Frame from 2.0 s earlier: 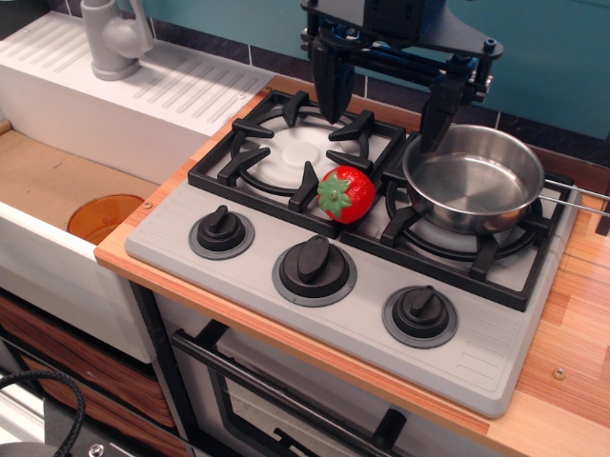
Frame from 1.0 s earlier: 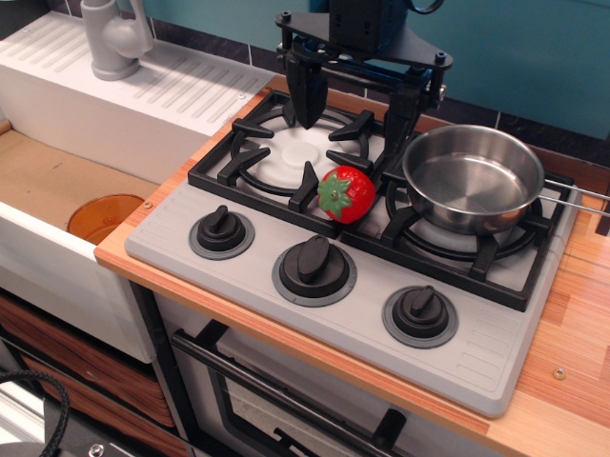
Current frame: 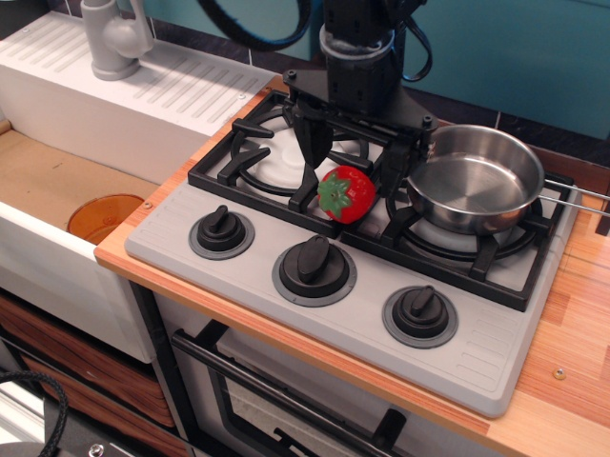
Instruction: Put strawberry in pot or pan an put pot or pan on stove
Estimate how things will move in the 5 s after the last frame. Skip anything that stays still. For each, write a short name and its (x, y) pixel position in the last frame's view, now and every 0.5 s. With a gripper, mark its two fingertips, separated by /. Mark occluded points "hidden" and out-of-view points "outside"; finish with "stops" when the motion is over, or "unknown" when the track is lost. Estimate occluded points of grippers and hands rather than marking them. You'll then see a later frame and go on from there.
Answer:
red toy strawberry: (346, 194) (346, 194) (346, 194) (343, 198) (341, 194) (412, 128) (475, 147) (497, 154) (482, 139) (471, 184) (464, 163)
black robot gripper: (313, 169)/(386, 197) (308, 176)/(378, 204) (314, 193)/(381, 220) (311, 203)/(374, 227) (306, 202)/(372, 225) (365, 143)/(447, 168) (425, 163)/(512, 185) (449, 168)/(530, 191) (438, 154)/(514, 173) (432, 151)/(518, 174) (429, 139)/(522, 169)

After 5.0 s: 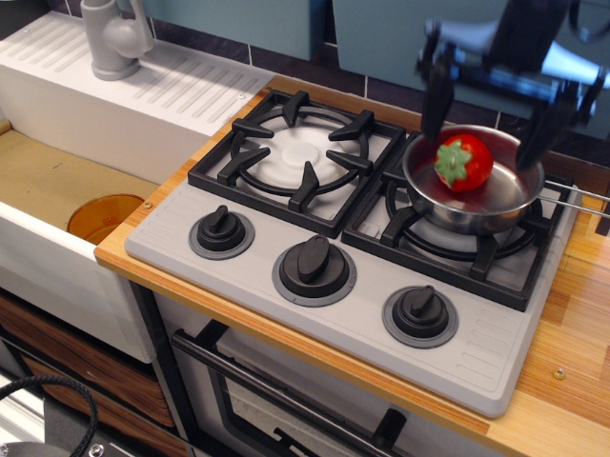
red toy strawberry: (464, 163) (463, 161) (459, 159) (464, 159) (488, 160) (492, 166) (501, 184) (495, 171) (482, 136) (407, 105) (333, 74)
small steel pot with wire handle: (476, 180) (476, 180) (476, 180) (476, 179) (480, 172) (485, 182) (492, 198) (481, 182) (457, 136) (381, 104) (305, 72)
black robot gripper: (429, 139)/(522, 169) (407, 95)/(496, 129) (384, 106)/(462, 132) (384, 139)/(460, 164) (378, 179)/(454, 199) (388, 187)/(444, 200) (405, 198)/(430, 201) (395, 170)/(419, 171) (375, 116)/(397, 116) (310, 90)/(329, 91) (245, 65)/(261, 67)

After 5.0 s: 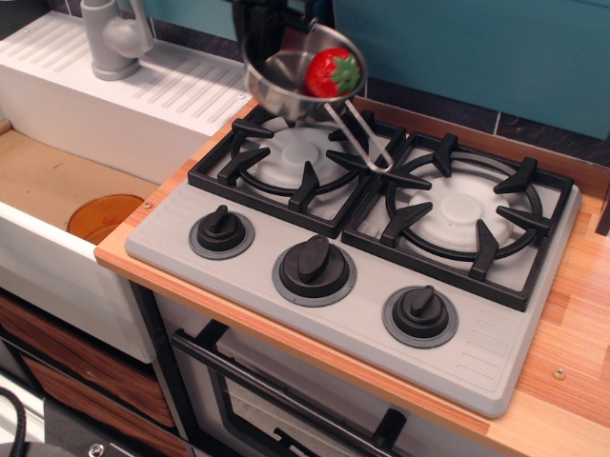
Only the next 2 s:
red toy strawberry: (333, 74) (305, 115) (282, 120) (258, 124) (256, 125)
small steel pot with wire handle: (305, 72) (280, 119) (275, 134) stops
black robot gripper: (245, 65)/(261, 67) (222, 121)/(239, 123) (191, 144)/(237, 153) (202, 102)/(262, 126) (213, 78)/(280, 103)

